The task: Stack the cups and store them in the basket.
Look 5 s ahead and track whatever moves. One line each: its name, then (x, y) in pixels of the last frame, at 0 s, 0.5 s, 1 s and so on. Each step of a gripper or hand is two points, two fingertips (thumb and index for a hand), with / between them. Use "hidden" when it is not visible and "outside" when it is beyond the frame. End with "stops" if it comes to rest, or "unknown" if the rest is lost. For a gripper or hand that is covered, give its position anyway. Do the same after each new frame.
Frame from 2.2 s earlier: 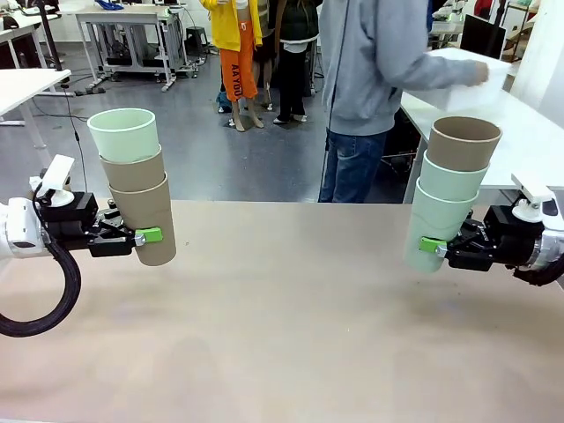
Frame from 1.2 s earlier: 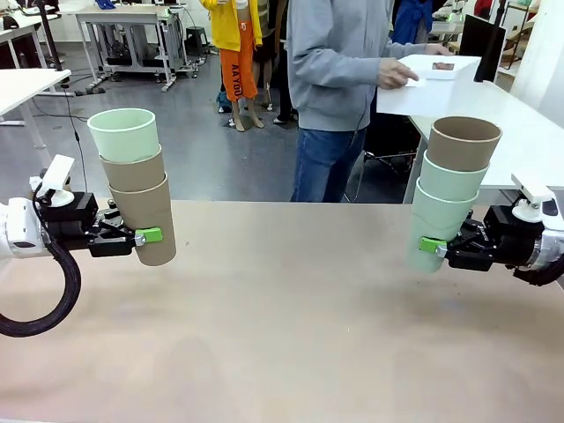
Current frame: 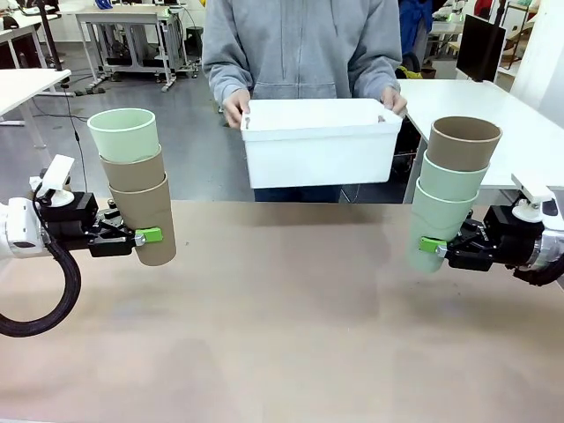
stack of two brown cups and one green cup: (137, 183) (137, 183) (137, 183) (137, 183) (137, 183) (137, 183) (137, 183) (134, 175) (156, 133) (214, 154) (264, 193)
white plastic basket: (321, 142) (292, 199) (285, 225) (289, 225) (292, 228) (292, 231) (291, 226) (289, 226) (286, 227) stops
hand on the left: (247, 112)/(240, 123) (212, 160)/(203, 171) (200, 185)/(190, 196) (201, 185)/(194, 197) (203, 187)/(195, 199) (203, 189)/(195, 201) (199, 210)/(192, 219) (196, 211)/(189, 221) (194, 212)/(188, 222) stops
hand on the right: (388, 108)/(383, 119) (380, 170)/(377, 186) (377, 194)/(372, 208) (381, 197)/(375, 211) (384, 201)/(378, 215) (385, 204)/(380, 218) (377, 173)/(376, 193) (375, 173)/(375, 194) (373, 175)/(373, 197) (371, 179)/(370, 200) (372, 182)/(372, 202)
robot's left gripper: (162, 231)/(166, 207) (162, 231)/(166, 207) (162, 231)/(166, 207) (162, 231)/(166, 207) (162, 231)/(166, 207) (162, 231)/(166, 207) (162, 231)/(166, 207) (159, 224)/(162, 200) (169, 192)/(171, 166) (215, 203)/(214, 175) (242, 229)/(240, 203)

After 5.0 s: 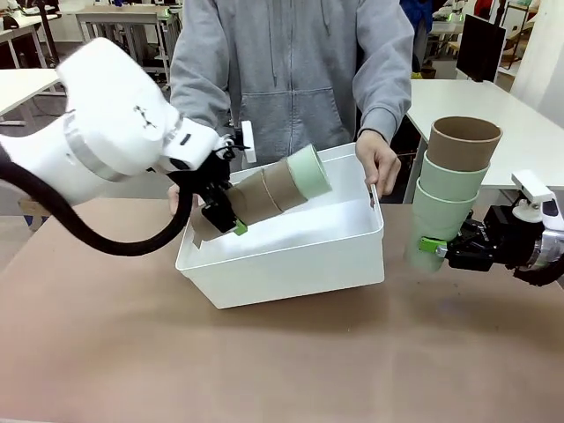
stack of two brown cups and one green cup: (264, 193) (284, 216) (289, 232) (295, 237) (282, 245) (278, 254) (276, 253) (276, 247) (275, 240) (275, 243) (281, 245)
white plastic basket: (285, 229) (288, 229) (290, 229) (293, 229) (293, 228) (293, 227) (292, 225) (288, 220) (286, 215) (285, 216) (277, 214)
hand on the left: (193, 209)/(185, 219) (195, 212)/(189, 219) (198, 212)/(192, 219) (200, 211)/(195, 220) (202, 211)/(197, 218) (201, 206)/(194, 213) (201, 202)/(195, 211) (197, 183)/(190, 191) (192, 171)/(186, 179) (195, 171)/(189, 180) (199, 146)/(195, 157)
hand on the right: (372, 182)/(372, 202) (373, 183)/(373, 203) (376, 182)/(377, 202) (379, 183)/(380, 203) (381, 185)/(381, 205) (381, 185)/(381, 204) (383, 189)/(381, 206) (389, 189)/(382, 202) (388, 184)/(382, 196) (386, 190)/(379, 204) (379, 215)/(367, 230)
robot's left gripper: (242, 229)/(240, 203) (264, 247)/(261, 223) (267, 265)/(264, 241) (275, 273)/(273, 247) (273, 266)/(273, 238) (255, 245)/(259, 217) (192, 193)/(202, 165) (82, 173)/(98, 145) (74, 174)/(88, 148) stops

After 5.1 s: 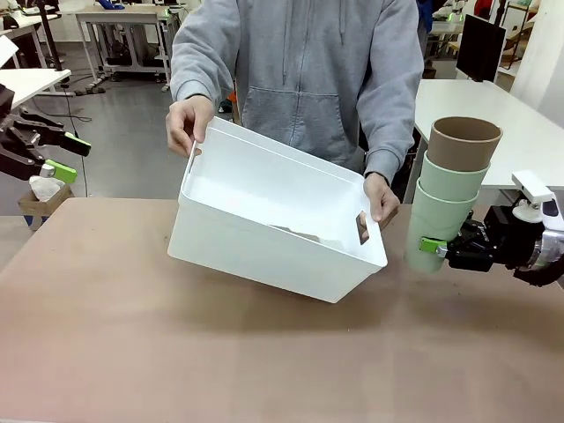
stack of two brown cups and one green cup: (282, 246) (295, 253) (297, 254) (299, 254) (301, 255) (305, 257) stops
stack of two green cups and one brown cup: (446, 191) (443, 188) (414, 151) (353, 119) (318, 140) (311, 170) (310, 189) (304, 195) (292, 200) (283, 206) (282, 211)
white plastic basket: (275, 213) (274, 215) (276, 214) (277, 214) (280, 217) (284, 220) stops
hand on the left: (200, 141)/(196, 152) (200, 143)/(196, 155) (201, 142)/(198, 154) (202, 142)/(199, 153) (205, 145)/(202, 157) (208, 149)/(205, 160) (210, 150)/(207, 161) stops
hand on the right: (377, 219)/(365, 235) (376, 222)/(364, 238) (378, 222)/(365, 238) (379, 221)/(366, 238) (381, 223)/(369, 239) (386, 225)/(372, 241) (389, 226)/(375, 242) (390, 225)/(376, 240) (391, 224)/(377, 237) (390, 225)/(376, 237) (386, 227)/(373, 239)
robot's right gripper: (414, 217)/(420, 240) (413, 217)/(420, 241) (399, 181)/(398, 201) (358, 154)/(349, 177) (338, 163)/(327, 189) (337, 188)/(325, 215) (332, 202)/(321, 228) (334, 206)/(324, 233) (318, 208)/(311, 235) (309, 209)/(303, 236) (307, 213)/(301, 243)

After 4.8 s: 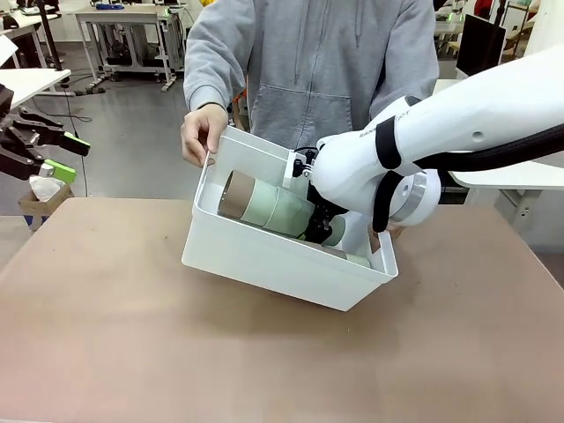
stack of two brown cups and one green cup: (308, 256) (303, 256) (308, 256) (312, 255) (315, 248) (318, 242) (320, 235) (318, 224) (313, 200) hidden hidden
stack of two green cups and one brown cup: (279, 210) (286, 213) (295, 219) (299, 223) (302, 219) (306, 214) (308, 208) (308, 197) (306, 176) (300, 154) (306, 140)
white plastic basket: (288, 220) (284, 221) (290, 222) (293, 221) (293, 218) (293, 215) (293, 210) (293, 199) (292, 176) (290, 155) (305, 141)
hand on the left: (213, 152)/(210, 162) (209, 154)/(206, 165) (212, 156)/(209, 166) (211, 156)/(209, 167) (206, 160)/(205, 171) (201, 165)/(201, 175) (198, 166)/(198, 176) (201, 153)/(201, 164) (208, 132)/(207, 143) (215, 114)/(213, 123) (228, 105)/(226, 115)
hand on the right: (389, 226)/(375, 238) (382, 228)/(370, 241) (389, 226)/(375, 242) (391, 221)/(379, 235) (392, 207)/(381, 221) (393, 193)/(383, 206) (393, 180)/(385, 192) (391, 170)/(383, 185) (383, 147)/(376, 162) (371, 127)/(364, 141) (373, 108)/(367, 123)
robot's right gripper: (306, 215)/(300, 241) (309, 211)/(302, 241) (328, 193)/(321, 222) (379, 151)/(370, 177) (467, 130)/(461, 153) (499, 152)/(496, 175) stops

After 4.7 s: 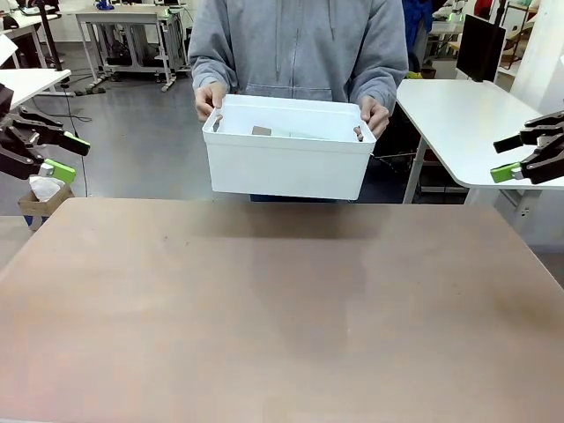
stack of two green cups and one brown cup: (298, 145) (317, 136) (351, 124) (443, 88) hidden hidden (476, 100) (479, 101) stops
white plastic basket: (289, 146) (319, 136) (367, 118) (426, 96) (449, 79) (460, 85) (473, 100) (481, 105) stops
hand on the left: (218, 107)/(216, 115) (242, 102)/(240, 113) (305, 92)/(303, 102) (396, 85)/(390, 93) (451, 71)/(447, 80) (478, 78)/(477, 87) (495, 93)/(493, 102) (494, 105)/(491, 114) (462, 122)/(458, 132) (364, 161)/(362, 169) (352, 160)/(348, 172)
hand on the right: (366, 119)/(359, 133) (382, 100)/(377, 116) (413, 80)/(412, 96) (444, 58)/(451, 71) (437, 43)/(445, 54) (439, 53)/(447, 62) (452, 69)/(459, 77) (446, 75)/(451, 82) (429, 78)/(433, 85) outside outside

